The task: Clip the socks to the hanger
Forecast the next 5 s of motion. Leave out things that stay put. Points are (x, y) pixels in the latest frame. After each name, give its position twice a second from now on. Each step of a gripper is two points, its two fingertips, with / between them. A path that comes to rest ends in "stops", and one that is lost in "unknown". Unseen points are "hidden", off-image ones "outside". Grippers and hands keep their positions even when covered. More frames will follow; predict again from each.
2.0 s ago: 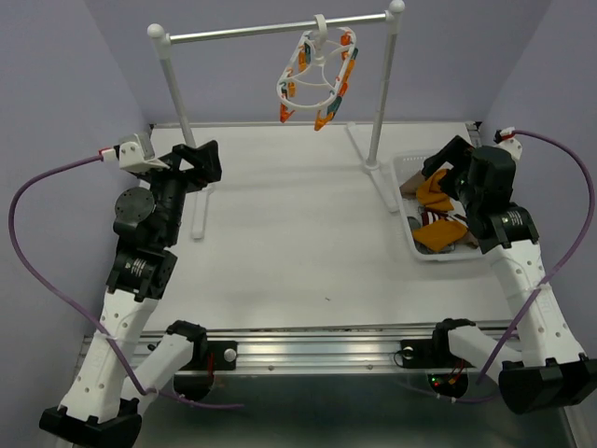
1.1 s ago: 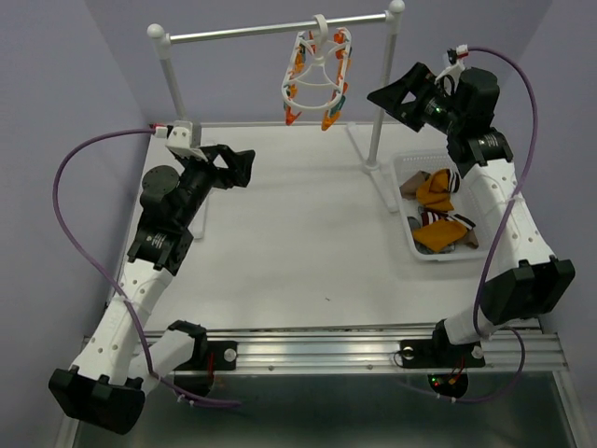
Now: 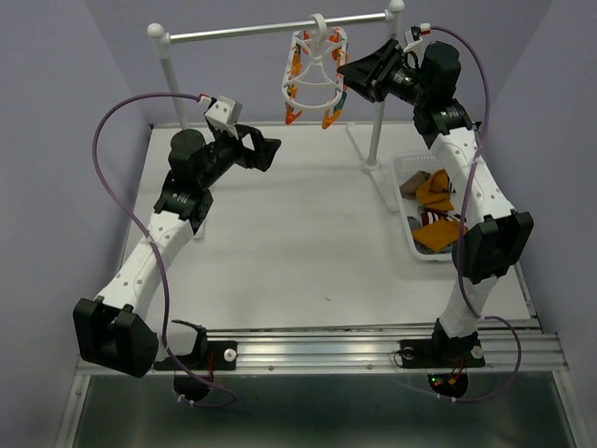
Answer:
robot's left gripper: (251, 128)/(280, 141) (258, 123)/(285, 141) (262, 116)/(287, 144) (268, 116)/(292, 146) (266, 115)/(298, 135) (259, 117)/(293, 130) (266, 116)/(298, 128) (272, 106)/(301, 117) (278, 107)/(300, 116) (280, 107)/(296, 113) (274, 102)/(297, 110)
robot's right gripper: (337, 70)/(340, 79) (332, 77)/(333, 81) (332, 75)/(333, 78) (332, 77)/(332, 80) (332, 79)/(332, 82) stops

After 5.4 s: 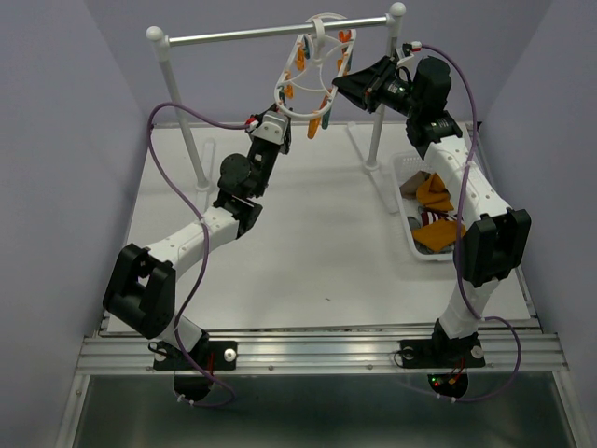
robot's left gripper: (278, 103)/(291, 108) (280, 104)/(292, 107) (281, 107)/(292, 109) (285, 114)/(295, 114) (284, 107)/(293, 107) (284, 108)/(292, 107) (283, 106)/(291, 105) (281, 109)/(289, 107) stops
robot's right gripper: (332, 83)/(332, 86) (332, 82)/(332, 86) (333, 81)/(333, 84) (336, 82)/(336, 86) (336, 82)/(336, 86) (336, 83)/(336, 87) (333, 82)/(337, 96) (349, 100)/(365, 105) (406, 136)/(438, 146) (438, 173)/(465, 188) (445, 176)/(457, 196)

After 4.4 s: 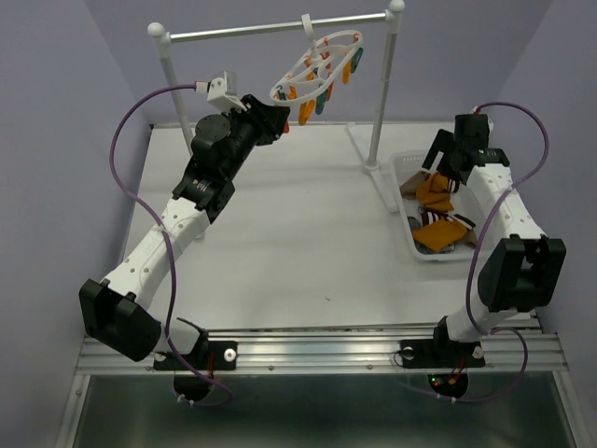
mustard sock with striped cuff: (437, 189) (437, 189) (437, 189) (441, 187) (446, 185) (445, 194) (444, 203) (444, 208) (444, 210) (443, 209) (442, 203)
robot's right gripper: (433, 166)/(463, 179) (442, 171)/(458, 191) (451, 179)/(458, 199) (445, 178)/(447, 189) (458, 173)/(458, 173) (449, 168)/(452, 169) (438, 191)/(458, 190) (432, 187)/(448, 189) (428, 196)/(441, 200) (432, 200)/(448, 204) (429, 201)/(430, 201)

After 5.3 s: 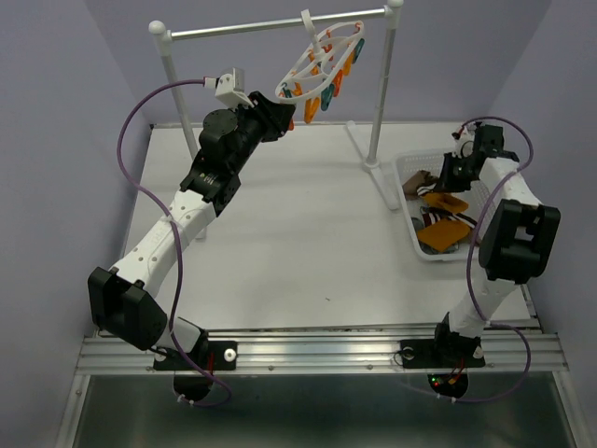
white oval clip hanger: (320, 66) (319, 67) (314, 68) (316, 68) (313, 70) (312, 70) (312, 69) (312, 69) (312, 69) (308, 69) (302, 68)
mustard sock with striped cuff: (442, 197) (420, 169) (335, 166) (314, 151) (306, 148) (304, 153) (303, 156) (304, 149) (305, 144) stops
robot's left gripper: (284, 107)/(291, 106) (284, 107)/(292, 105) (286, 107)/(293, 105) (288, 108)/(295, 106) (287, 107)/(294, 105) (286, 108)/(292, 105) (285, 108)/(292, 105) (284, 107)/(291, 105) (283, 108)/(290, 106) (284, 109)/(291, 107) (275, 117)/(300, 108)
robot's right gripper: (434, 190)/(435, 190) (414, 160)/(415, 159) (334, 156)/(334, 155) (314, 141)/(314, 140) (306, 138)/(306, 137) (302, 146)/(302, 145) (302, 146)/(302, 145) (301, 137)/(301, 136) (303, 133)/(303, 132) stops

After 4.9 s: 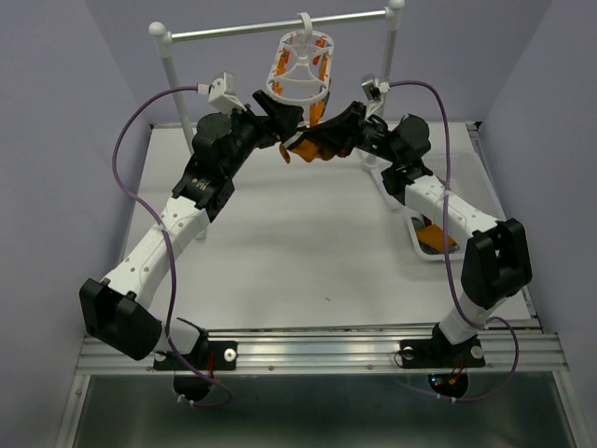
mustard sock with striped cuff: (305, 144) (291, 147) (279, 157) (269, 153) (267, 149) (261, 147) stops
robot's left gripper: (275, 117)/(300, 108) (254, 120)/(281, 110) (222, 149)/(251, 137) (210, 158)/(243, 153) (229, 165)/(263, 172) (238, 158)/(271, 167) (240, 150)/(273, 162) (242, 145)/(274, 161) (244, 145)/(275, 163) (246, 145)/(276, 163) (240, 132)/(273, 149)
robot's right gripper: (303, 131)/(304, 130) (300, 145)/(312, 131) (320, 158)/(340, 148) (341, 165)/(367, 161) (345, 154)/(375, 149) (340, 147)/(370, 142) (332, 116)/(359, 117) (312, 93)/(325, 102) (311, 81)/(318, 90) (309, 75)/(314, 81) (307, 79)/(310, 83)

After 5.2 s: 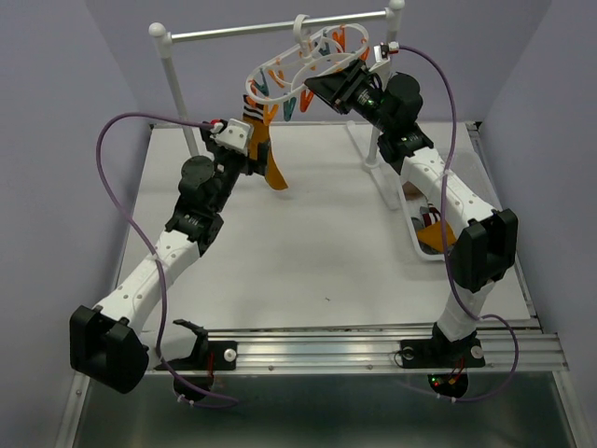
robot's left gripper: (233, 126)/(268, 139) (220, 151)/(256, 151) (241, 136)/(276, 144) (245, 131)/(280, 138) (246, 127)/(281, 131) (245, 118)/(278, 120) (246, 116)/(278, 116) (247, 110)/(273, 109) (259, 110)/(271, 109) (255, 106)/(267, 106) (255, 102)/(266, 103)
robot's right gripper: (307, 79)/(310, 83) (307, 79)/(310, 83) (307, 80)/(309, 84) (308, 81)/(310, 85) (306, 82)/(309, 86) (306, 82)/(308, 86) (306, 84)/(308, 87) (305, 85)/(308, 89) (306, 89)/(309, 92) (313, 93)/(315, 95) (310, 111)/(317, 107)

